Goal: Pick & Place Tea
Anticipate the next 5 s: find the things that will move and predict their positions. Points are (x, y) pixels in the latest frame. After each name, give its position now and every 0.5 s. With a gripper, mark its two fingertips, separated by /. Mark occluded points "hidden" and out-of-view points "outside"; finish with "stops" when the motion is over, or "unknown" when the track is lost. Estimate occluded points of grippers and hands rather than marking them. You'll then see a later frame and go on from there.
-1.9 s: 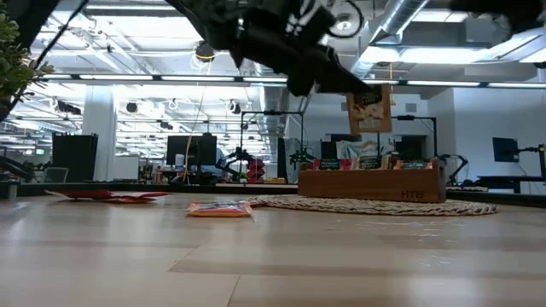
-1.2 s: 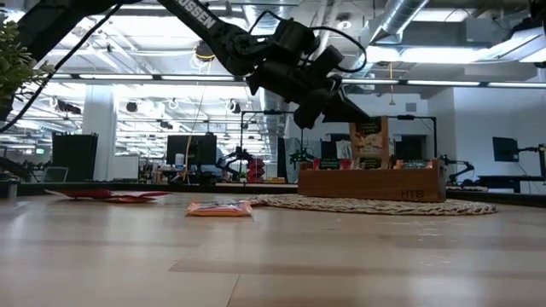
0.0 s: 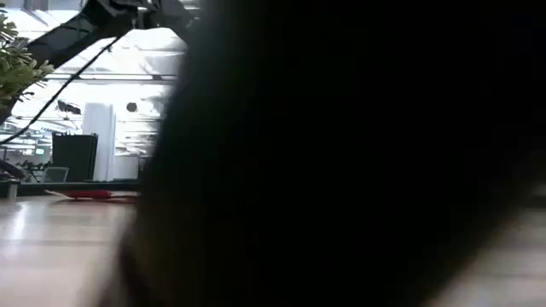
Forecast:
robot's left gripper: (353, 129)/(353, 129) (359, 126)/(359, 126) (358, 125)/(358, 125) (361, 134)/(361, 134) (362, 137)/(362, 138) (354, 99)/(355, 99) (267, 50)/(267, 50) (195, 66)/(195, 66) (187, 71)/(187, 71) (191, 93)/(191, 93) (191, 93)/(191, 93)
robot's right gripper: outside outside outside outside outside outside outside/(460, 10) (395, 99)/(396, 105) (243, 135)/(245, 144) (214, 179)/(222, 184) (216, 175)/(221, 176)

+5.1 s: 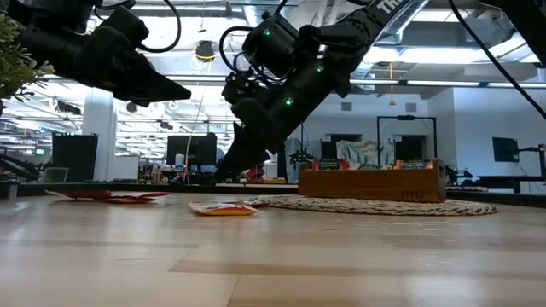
red tea packet: (242, 204) (238, 203) (245, 170) (262, 114) (267, 100) (266, 102) (261, 134) (261, 134) (263, 136) (275, 128) (278, 78)
robot's left gripper: (191, 93)/(191, 93) (191, 93)/(191, 93) (191, 93)/(191, 93) (200, 75)/(199, 74) (254, 96)/(260, 90) (259, 102)/(259, 102) (249, 133)/(249, 133) (249, 131)/(249, 131) (246, 132)/(246, 133) (242, 123)/(241, 127) (255, 72)/(254, 67)
robot's right gripper: (217, 176)/(222, 176) (216, 204)/(220, 201) (221, 176)/(221, 176) (255, 106)/(255, 106) (262, 88)/(262, 88) (263, 90)/(263, 90) (272, 84)/(275, 90) (249, 120)/(250, 123) (253, 128)/(253, 128) (269, 112)/(269, 112) (277, 65)/(277, 65)

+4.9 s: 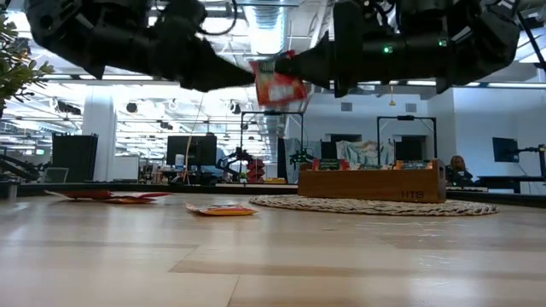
red tea packet: (278, 79) (277, 72) (277, 73) (265, 105) (264, 112) (271, 115) (308, 132) (326, 160) (327, 165) (324, 181) (324, 181)
robot's left gripper: (255, 80)/(255, 78) (256, 55)/(255, 52) (256, 58)/(256, 58) (253, 81)/(253, 81) (252, 87)/(252, 87) (251, 90)/(251, 90) (234, 95)/(237, 97) (232, 101)/(235, 102) stops
robot's right gripper: (277, 68)/(277, 68) (277, 59)/(277, 59) (277, 59)/(277, 59) (293, 90)/(297, 92) (259, 95)/(263, 95) (268, 100)/(268, 100) (313, 125)/(313, 125) (324, 147)/(324, 147) (327, 150)/(327, 150) (330, 146)/(339, 145) (333, 142)/(341, 142)

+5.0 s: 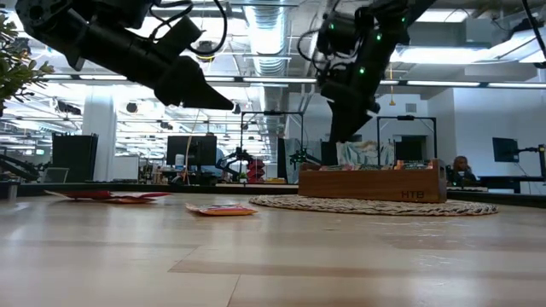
tan tea packet: hidden hidden hidden hidden hidden (514, 207) (450, 166) (333, 114) (330, 110) (327, 100) (319, 109)
robot's left gripper: (231, 104)/(233, 106) (227, 112)/(229, 114) (231, 106)/(232, 106) (233, 103)/(233, 103) (233, 103)/(233, 103) (233, 102)/(233, 102) (237, 93)/(234, 90) (277, 100)/(277, 91) (309, 112)/(312, 103) (309, 105)/(315, 94) (309, 108)/(309, 108)
robot's right gripper: (333, 142)/(341, 142) (373, 129)/(381, 128) (454, 81)/(452, 90) outside outside outside (401, 149)/(401, 149) (327, 99)/(327, 99) (327, 94)/(327, 94) (331, 82)/(331, 82) (327, 82)/(327, 82)

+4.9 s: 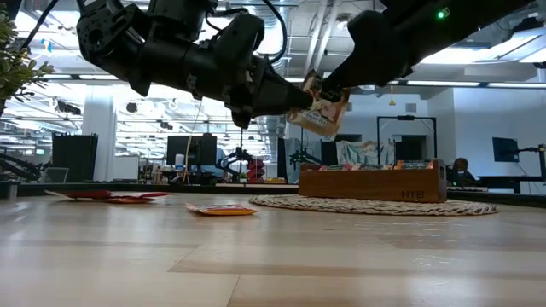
tan tea packet: (319, 105) (317, 124) (326, 124) (334, 125) (361, 118) (374, 139) (371, 153) (373, 170) (375, 179) stops
robot's left gripper: (310, 104)/(311, 102) (306, 119)/(306, 119) (306, 117)/(306, 117) (300, 131)/(300, 131) (287, 146)/(290, 149) (287, 145)/(290, 149) (287, 144)/(291, 148) (287, 144)/(291, 148) (286, 147)/(289, 151) (278, 156)/(278, 164) (191, 173)/(186, 185)
robot's right gripper: (325, 85)/(325, 85) (339, 69)/(343, 73) (326, 114)/(328, 114) (333, 116)/(333, 116) (368, 107)/(368, 107) (378, 129)/(378, 129) (372, 147)/(372, 147) (374, 161)/(374, 161) (370, 118)/(377, 118) (391, 85)/(387, 96) (375, 153)/(375, 150)

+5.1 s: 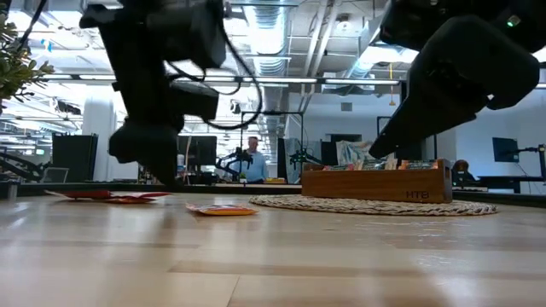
orange tea packet: (222, 210) (222, 210) (223, 209) (226, 206) (227, 186) (249, 142) (259, 142) (275, 129) (276, 71) (275, 66) (264, 106)
robot's left gripper: (174, 172)/(170, 185) (142, 178)/(138, 192) (196, 206)/(202, 205) (196, 227)/(196, 229) (225, 174)/(225, 174) (241, 133)/(241, 133) (245, 120)/(245, 120) (228, 114)/(227, 123) (253, 85)/(250, 78) (258, 77)/(258, 74) (248, 109)/(248, 109)
robot's right gripper: (373, 154)/(373, 151) (374, 148)/(374, 147) (373, 147)/(373, 146) (372, 146)/(372, 145) (338, 135)/(342, 137) (261, 117)/(271, 131) (252, 126)/(253, 128) (279, 120)/(279, 120) (277, 57)/(277, 57) (275, 52)/(275, 53) (287, 77)/(289, 79)

